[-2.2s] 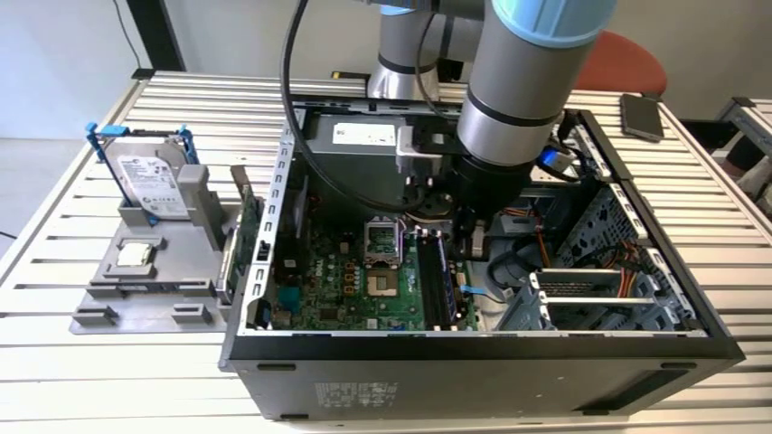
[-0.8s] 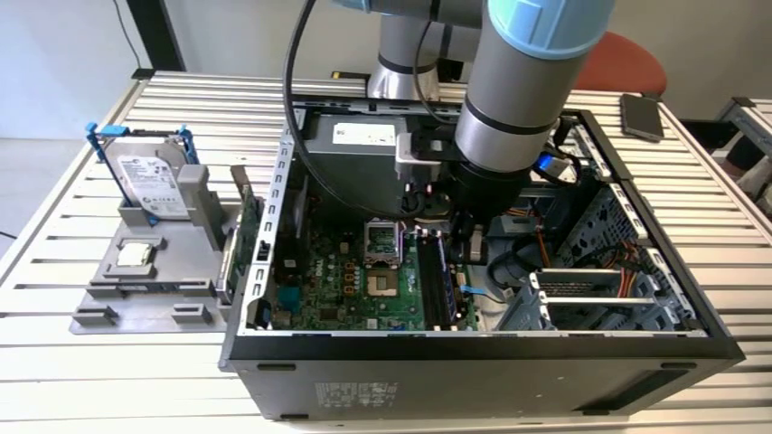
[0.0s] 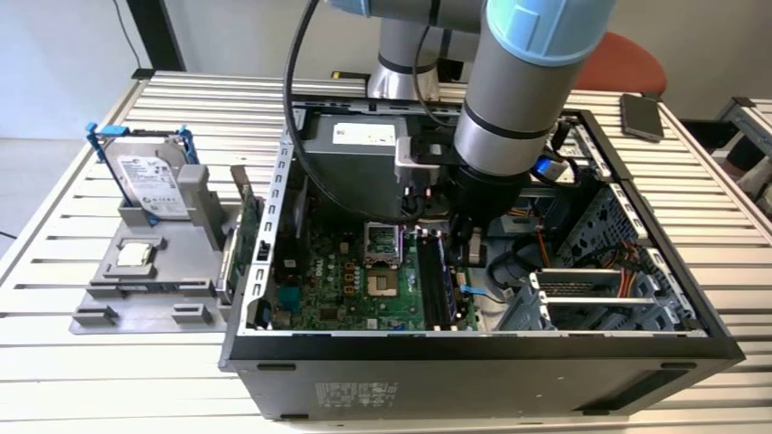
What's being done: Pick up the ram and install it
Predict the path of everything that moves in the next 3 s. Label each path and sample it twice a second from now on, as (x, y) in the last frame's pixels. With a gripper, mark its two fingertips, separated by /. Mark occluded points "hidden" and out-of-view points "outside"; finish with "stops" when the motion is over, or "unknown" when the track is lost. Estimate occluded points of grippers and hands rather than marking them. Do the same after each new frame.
gripper: (451, 261)/(451, 261) (450, 265)/(450, 265) (448, 269)/(448, 269) (449, 268)/(449, 268) (451, 260)/(451, 260) (455, 250)/(455, 250) (457, 245)/(457, 245)

